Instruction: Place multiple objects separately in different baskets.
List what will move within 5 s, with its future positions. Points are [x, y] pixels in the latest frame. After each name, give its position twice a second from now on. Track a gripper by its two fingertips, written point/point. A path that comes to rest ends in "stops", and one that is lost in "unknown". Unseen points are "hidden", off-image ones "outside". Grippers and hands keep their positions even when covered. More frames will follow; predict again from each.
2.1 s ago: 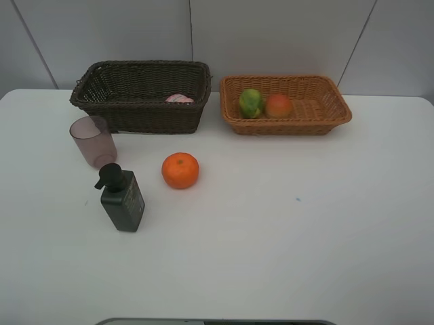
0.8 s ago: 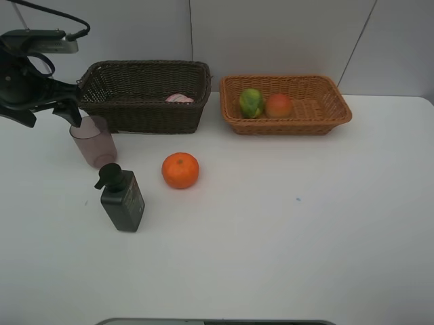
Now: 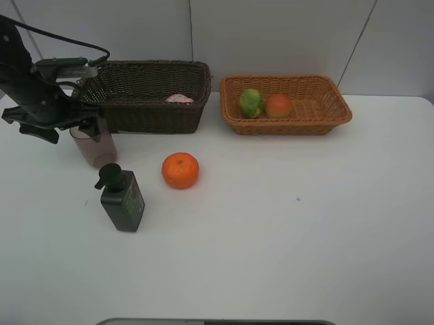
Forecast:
translucent pink cup: [94, 142] [94, 142] [93, 141] [93, 138] [91, 127] [87, 94] [102, 64] [119, 70] [124, 85] stops
black robot gripper: [56, 143]/[98, 141] [59, 145]/[100, 142] [69, 145]/[93, 143] [77, 143]/[85, 141] [74, 133]/[82, 131] [70, 102]/[79, 99] [84, 67]/[93, 65] [102, 73]/[110, 72] [106, 88]/[119, 89] [102, 84]/[127, 85] [98, 76]/[133, 79]

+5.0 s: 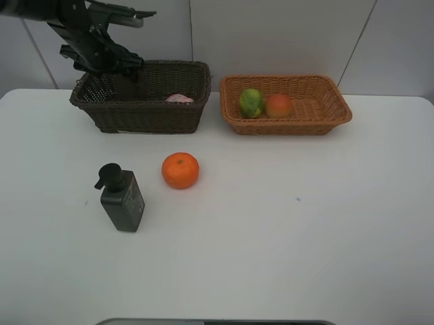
dark pump bottle: [121, 198] [121, 198] [121, 198] [121, 198] [121, 198] [121, 198] [121, 198] [119, 199] [119, 199] [119, 199] [126, 155]
black robot gripper: [99, 79]/[134, 81] [101, 62]/[141, 70] [117, 64]/[158, 73] [126, 101]/[171, 116] [103, 142]/[147, 158] [92, 182]/[134, 199] [94, 189]/[135, 202] [100, 193]/[129, 202] [102, 193]/[127, 200] [102, 193]/[127, 200] [110, 150]/[134, 157]

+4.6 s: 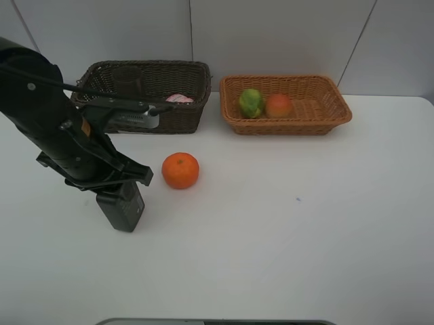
dark pump bottle: [119, 199] [127, 149] [136, 99] [143, 63] [148, 79] [147, 76] [148, 85] [148, 87] [146, 86] hidden hidden
black robot gripper: [102, 193]/[127, 200] [111, 144]/[135, 151] [121, 96]/[143, 101] [130, 61]/[151, 65] [136, 77]/[157, 81] [135, 73]/[158, 78] [135, 81]/[156, 86] [132, 74]/[159, 80] [128, 60]/[163, 69] [137, 86]/[174, 100] [146, 111]/[184, 131]

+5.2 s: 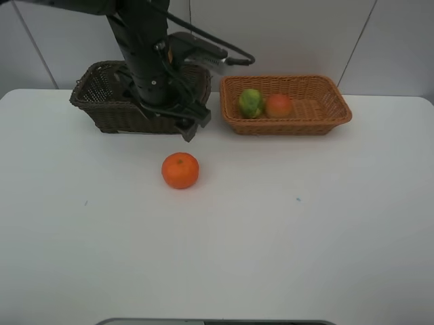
orange: [180, 171] [180, 171] [180, 171] [180, 171] [180, 171] [180, 171] [180, 171] [180, 172] [180, 172] [206, 122] [248, 64]
black robot gripper: [149, 119]/[188, 141] [152, 136]/[190, 157] [159, 139]/[195, 160] [161, 151]/[195, 173] [162, 156]/[197, 177] [160, 162]/[193, 185] [161, 167]/[194, 191] [163, 169]/[193, 191] [163, 169]/[193, 191] [190, 118]/[222, 140] [230, 60]/[266, 77]

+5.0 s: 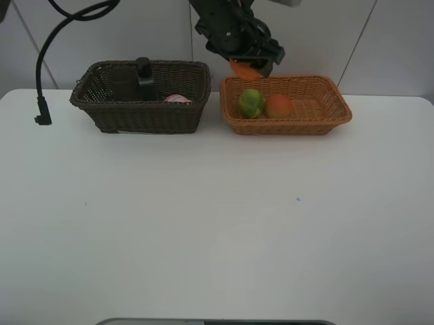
orange: [248, 64] [262, 65] [271, 76] [272, 82] [275, 106] [275, 112] stops
black robot gripper: [230, 60]/[266, 77] [244, 69]/[273, 82] [254, 82]/[277, 93] [255, 89]/[278, 98] [247, 77]/[281, 87] [238, 60]/[276, 72] [136, 38]/[182, 44] outside outside outside outside

